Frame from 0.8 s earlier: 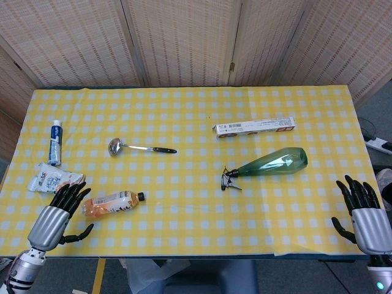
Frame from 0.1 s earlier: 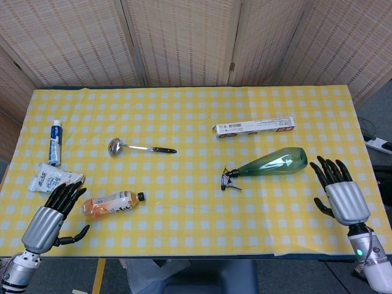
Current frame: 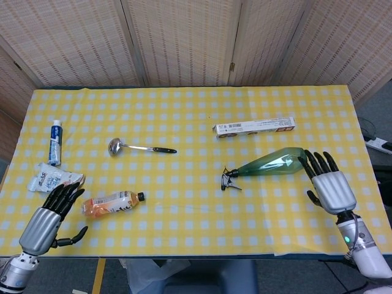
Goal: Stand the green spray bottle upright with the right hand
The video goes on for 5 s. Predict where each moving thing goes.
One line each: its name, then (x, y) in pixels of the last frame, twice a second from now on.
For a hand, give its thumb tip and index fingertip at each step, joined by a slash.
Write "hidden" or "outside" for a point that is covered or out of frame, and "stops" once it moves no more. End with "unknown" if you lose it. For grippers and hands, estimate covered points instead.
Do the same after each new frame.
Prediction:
green spray bottle: (271, 165) (271, 165) (271, 165) (268, 162) (257, 157) (241, 153) (233, 149) (237, 149) (236, 146) stops
left hand: (87, 227)/(85, 189) (75, 229)/(70, 190) (67, 230)/(61, 191) (65, 229)/(58, 189) (66, 228)/(60, 189) (74, 231)/(69, 192) (77, 232)/(73, 193) (80, 231)/(76, 193) (81, 230)/(79, 192) stops
right hand: (308, 191)/(299, 157) (260, 183)/(255, 160) (233, 176)/(232, 162) (234, 172)/(234, 159) (231, 167)/(230, 153) (232, 159)/(232, 143) (236, 150)/(240, 134) (240, 146)/(244, 130) (241, 145)/(247, 120) (251, 152)/(262, 115) (264, 162)/(274, 123)

